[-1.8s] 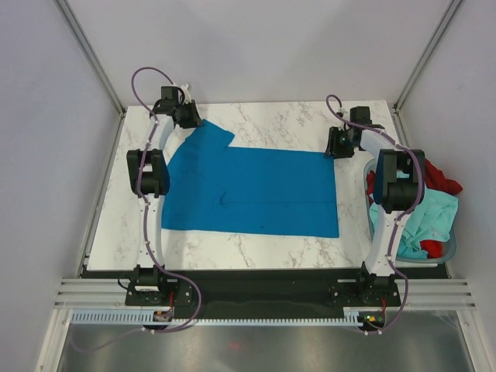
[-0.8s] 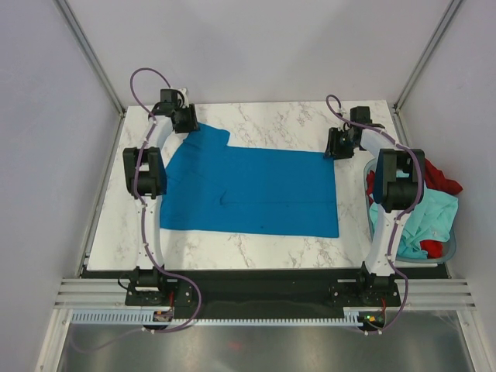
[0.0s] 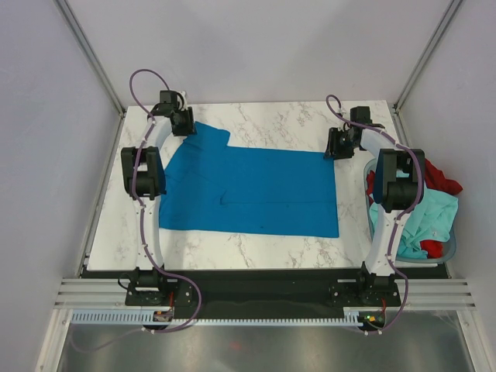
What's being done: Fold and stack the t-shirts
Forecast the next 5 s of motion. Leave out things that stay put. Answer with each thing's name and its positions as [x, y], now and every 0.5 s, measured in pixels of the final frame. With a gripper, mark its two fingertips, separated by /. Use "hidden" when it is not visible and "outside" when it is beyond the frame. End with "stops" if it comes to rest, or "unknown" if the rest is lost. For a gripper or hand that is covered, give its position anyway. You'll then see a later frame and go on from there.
blue t-shirt: [247, 187] [247, 187] [247, 187] [247, 186] [246, 190] [246, 194] [246, 197] [246, 201] stops
robot's left gripper: [189, 134]/[196, 133] [197, 133]/[197, 133] [198, 132]/[198, 132] [194, 127]/[194, 127] [183, 137]/[183, 137] [169, 149]/[169, 149] [164, 156]/[164, 156] [161, 172]/[161, 172] [153, 189]/[161, 185] [172, 176]/[180, 172] [183, 173]/[191, 169]
robot's right gripper: [325, 157]/[333, 158] [326, 157]/[334, 157] [330, 156]/[330, 156] [333, 154]/[333, 154] [338, 159]/[338, 159] [338, 164]/[338, 164] [335, 169]/[335, 169] [337, 177]/[337, 177] [334, 191]/[339, 192] [287, 176]/[292, 176] [255, 178]/[261, 176]

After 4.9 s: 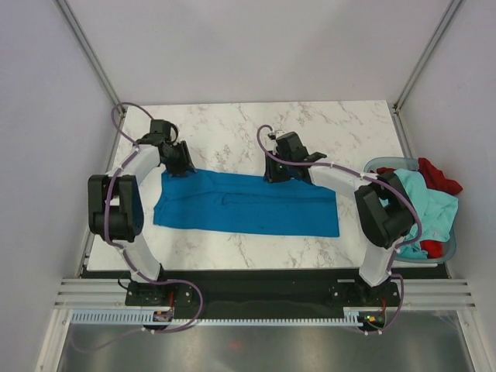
robot's left gripper: [187, 174]/[195, 171] [150, 185]/[156, 179] [145, 183]/[151, 176] [143, 185]/[149, 178] [143, 188]/[149, 180] [156, 187]/[161, 181] [153, 182]/[157, 176] [150, 182]/[155, 176] [147, 182]/[152, 175] [161, 189]/[166, 183] [188, 192]/[193, 187]
robot's right gripper: [264, 179]/[270, 178] [209, 173]/[216, 170] [198, 180]/[203, 177] [195, 182]/[195, 182] [199, 205]/[199, 205] [198, 207]/[203, 201] [185, 197]/[191, 188] [186, 198]/[186, 198] [179, 215]/[179, 215] [203, 207]/[206, 204] [281, 168]/[284, 168]

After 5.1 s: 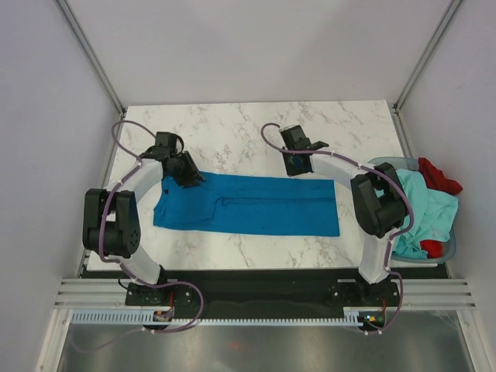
robot's left gripper: [200, 183]/[204, 180] [218, 187]/[220, 186] [226, 191]/[228, 190] [229, 194]/[231, 193] [232, 195]/[234, 194] [235, 197]/[237, 196] [237, 202]/[239, 201] [237, 204]/[239, 204] [237, 204]/[239, 203] [226, 194]/[229, 193] [208, 189]/[211, 187]
robot's right gripper: [292, 172]/[293, 172] [305, 177]/[306, 176] [312, 183]/[312, 183] [316, 188]/[316, 188] [319, 189]/[319, 189] [321, 188]/[321, 188] [323, 189]/[323, 189] [326, 195]/[326, 195] [332, 203]/[333, 203] [329, 202]/[330, 202] [335, 196]/[336, 196]

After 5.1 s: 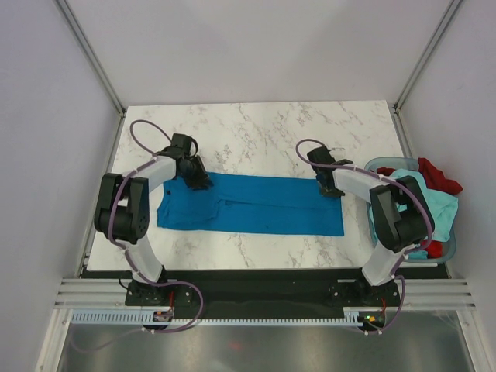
robot's left gripper: [208, 187]/[212, 184] [193, 181]/[197, 178] [179, 189]/[184, 186] [163, 200]/[168, 194] [162, 220]/[167, 215] [166, 220]/[170, 215] [170, 219]/[171, 218] [174, 217]/[174, 217] [175, 226]/[175, 226] [168, 223]/[170, 221] [166, 197]/[169, 194]
robot's right gripper: [334, 195]/[336, 195] [333, 194]/[335, 194] [334, 195]/[336, 195] [265, 185]/[276, 185] [219, 210]/[229, 212] [213, 213]/[223, 214] [214, 214]/[222, 215] [217, 214]/[217, 214] stops

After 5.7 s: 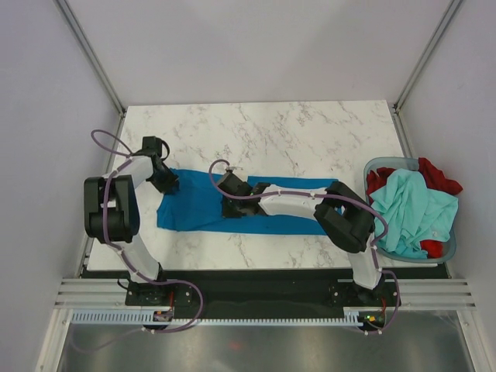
blue t-shirt: [249, 204] [242, 189] [239, 182] [239, 182] [240, 182] [237, 188] [235, 191] [235, 191] [239, 185] [242, 181] [242, 181]
robot's left gripper: [174, 192]/[177, 189] [178, 160]/[181, 157] [198, 123]/[201, 120] [246, 163]/[248, 162] [257, 208]/[257, 208] [229, 225]/[229, 225] [193, 182]/[194, 181] [184, 168]/[186, 167] [193, 151]/[194, 150] [205, 139]/[211, 135] [208, 189]/[217, 186]
robot's right gripper: [224, 215]/[224, 215] [228, 186]/[239, 187] [244, 173]/[258, 174] [274, 169]/[289, 171] [289, 169]/[304, 171] [292, 178]/[307, 179] [288, 208]/[300, 207] [299, 219]/[310, 218] [305, 224]/[305, 224] [293, 232]/[299, 234] [288, 225]/[297, 225]

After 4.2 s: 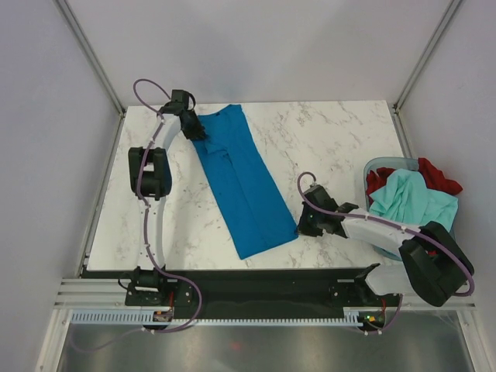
robot's left gripper: [204, 138]/[206, 137] [197, 148]/[205, 144] [221, 226]/[231, 224] [224, 243]/[235, 241] [222, 242]/[222, 242] [220, 238]/[230, 235] [230, 251]/[237, 248] [228, 251]/[228, 251] [215, 252]/[215, 252] [212, 251]/[212, 251] [209, 251]/[209, 251]
robot's right gripper: [296, 232]/[296, 232] [292, 224]/[300, 225] [289, 227]/[295, 226] [294, 233]/[294, 233] [289, 234]/[295, 234] [288, 235]/[294, 235] [289, 233]/[295, 233] [288, 235]/[295, 234] [278, 243]/[285, 242] [273, 247]/[277, 246] [276, 246]/[276, 246]

